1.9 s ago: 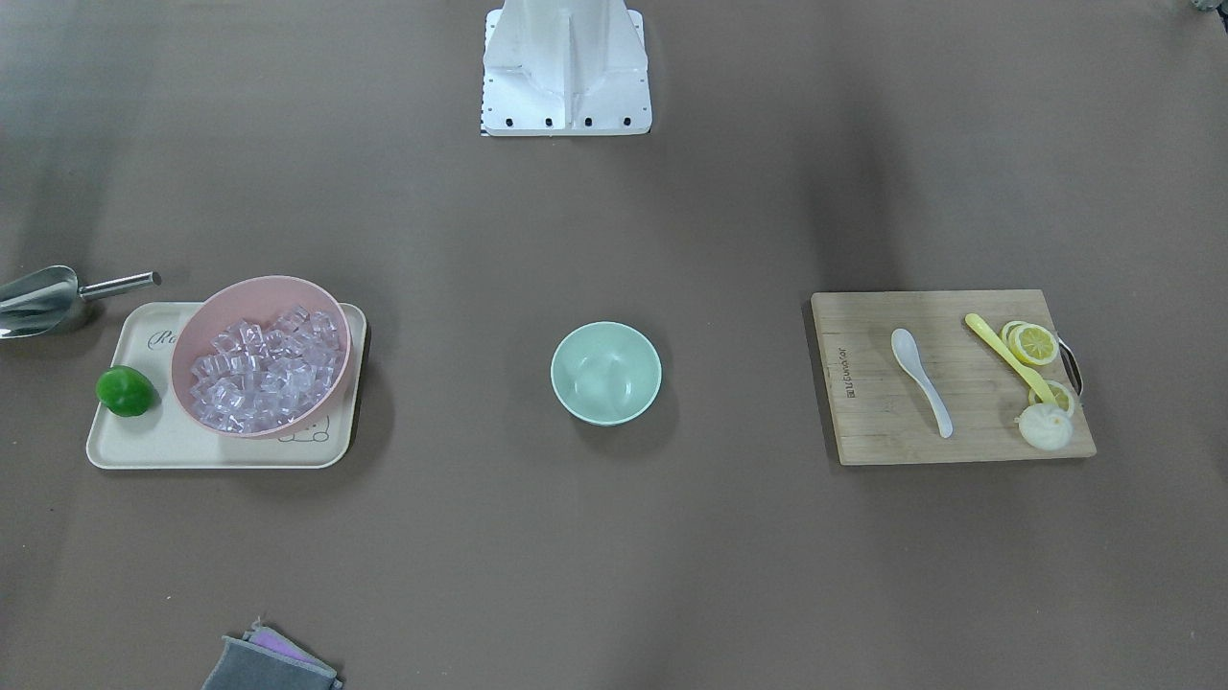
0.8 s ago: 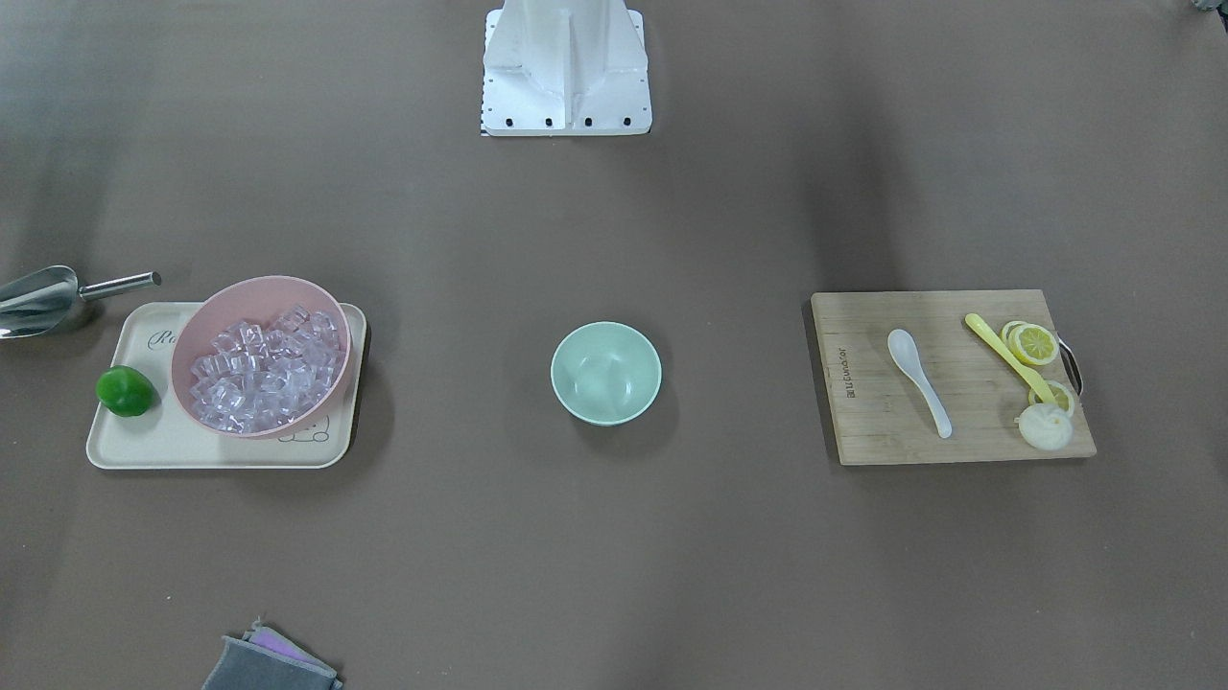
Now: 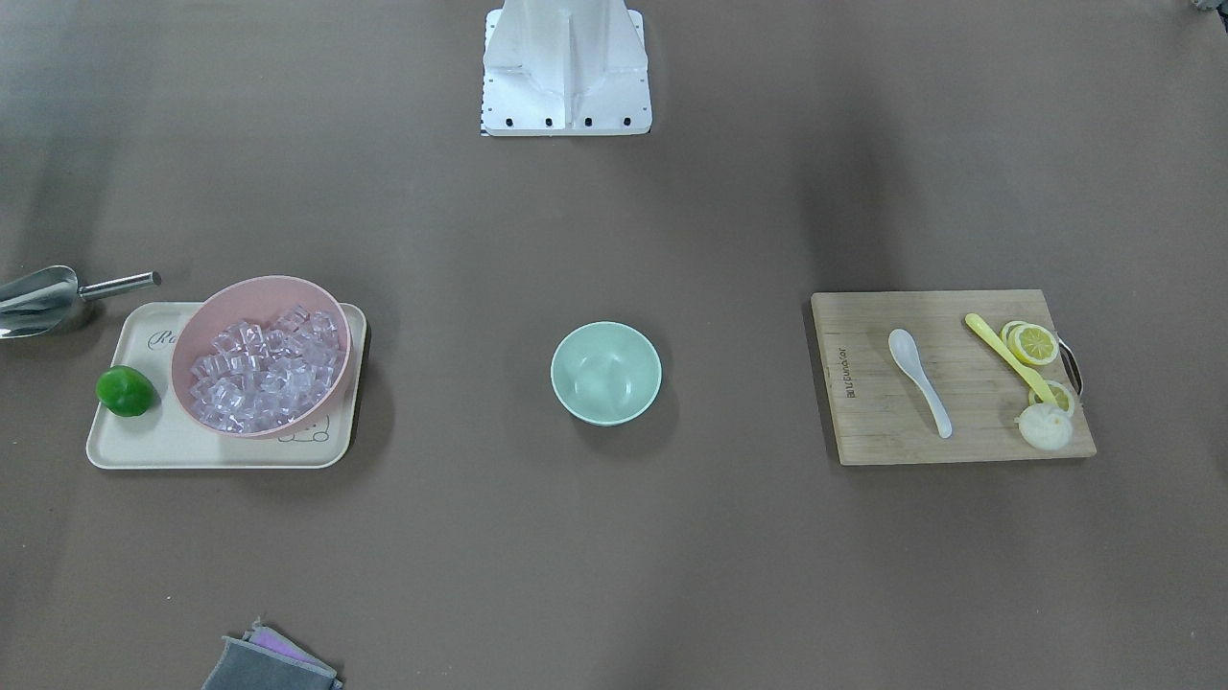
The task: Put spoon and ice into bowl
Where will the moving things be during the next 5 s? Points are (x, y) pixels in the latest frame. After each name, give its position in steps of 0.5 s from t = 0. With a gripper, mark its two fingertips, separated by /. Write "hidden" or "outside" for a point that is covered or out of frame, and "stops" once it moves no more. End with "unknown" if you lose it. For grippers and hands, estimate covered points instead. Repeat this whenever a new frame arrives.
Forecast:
white spoon: (917, 378) (917, 378) (917, 378) (917, 378) (917, 378) (917, 378) (917, 378) (917, 378) (917, 378) (911, 378) (890, 378)
robot's left gripper: outside outside outside outside (1204, 320)/(1143, 312) (1085, 364)/(1028, 363) (1008, 379)/(966, 381) (951, 395)/(922, 398) (944, 400)/(917, 403) (940, 401)/(919, 403) (923, 399)/(913, 400)
robot's right gripper: outside outside outside (65, 280)/outside (219, 313)/(133, 324) (299, 326)/(214, 328) (314, 329)/(235, 332) stops

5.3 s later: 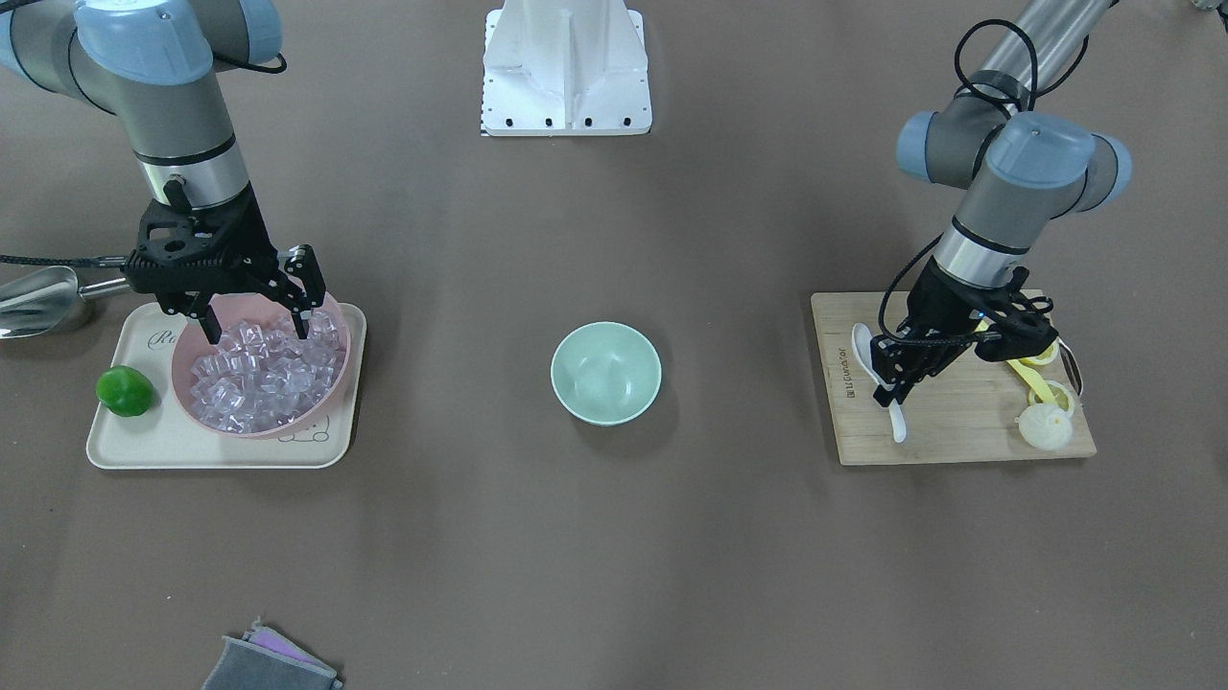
white spoon: (877, 378) (764, 364) (671, 351) (640, 358) (623, 369) (623, 382) (624, 395) stops
robot's left gripper: (891, 402)/(881, 403) (783, 388)/(773, 391) (678, 366)/(668, 370) (652, 378)/(642, 382) (641, 373)/(629, 377) (655, 333)/(607, 343) (771, 286)/(698, 288) (918, 313)/(838, 304) (960, 319)/(878, 309) (1012, 328)/(925, 313) (1018, 330)/(930, 314)
robot's right gripper: (304, 337)/(223, 342) (309, 358)/(230, 367) (311, 360)/(232, 372) (309, 359)/(230, 371) (303, 360)/(224, 371) (290, 362)/(211, 369) (287, 363)/(216, 365) (310, 345)/(245, 334) (315, 330)/(254, 313) (328, 327)/(270, 308) (327, 332)/(289, 315)

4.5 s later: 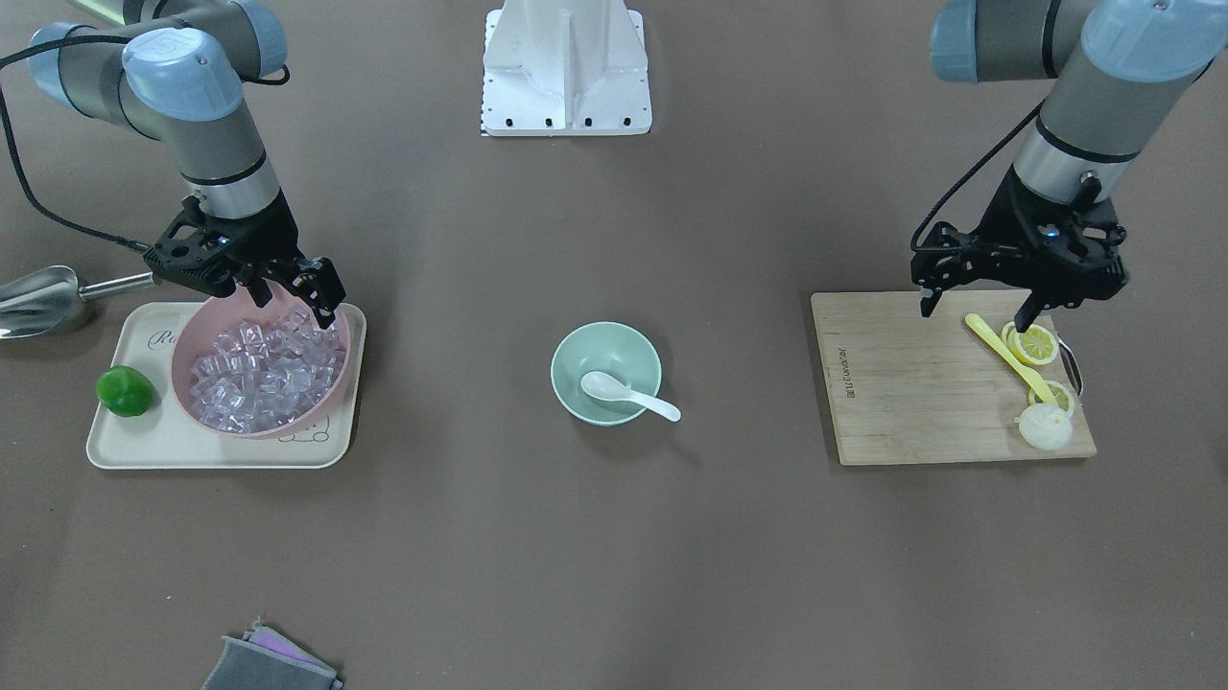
clear ice cube: (320, 326) (320, 326) (320, 326) (322, 324) (325, 321) (329, 318) (340, 320) (412, 318) (509, 321) (570, 332) (598, 351)
robot's left gripper: (1012, 328)/(925, 313) (1018, 330)/(930, 314) (1013, 332)/(925, 315) (1012, 334)/(923, 317) (1011, 334)/(923, 317) (1010, 333)/(921, 316) (1017, 329)/(927, 312) (1167, 331)/(1072, 306) outside/(1181, 291) outside outside
robot's right gripper: (328, 327)/(270, 308) (327, 332)/(289, 315) (326, 337)/(297, 322) (336, 335)/(307, 319) (344, 331)/(322, 320) (341, 329)/(325, 321) (354, 333)/(336, 328) (424, 327)/(401, 327) (528, 325)/(505, 327) (598, 338)/(577, 339) (630, 360)/(609, 362)

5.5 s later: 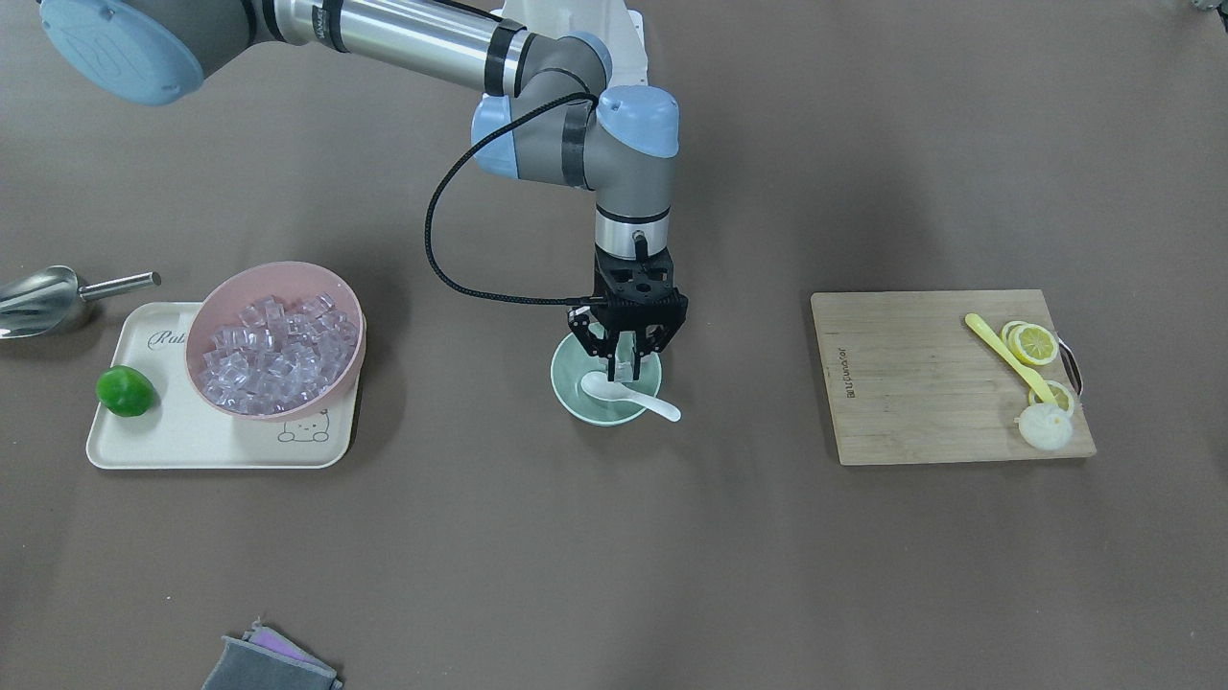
clear ice cube: (624, 368) (593, 372) (581, 374) stops
robot's right gripper: (633, 382)/(613, 384) (631, 391)/(609, 392) (646, 397)/(581, 402) (558, 420)/(474, 421) (336, 393)/(238, 399) (105, 334)/outside outside outside outside outside outside

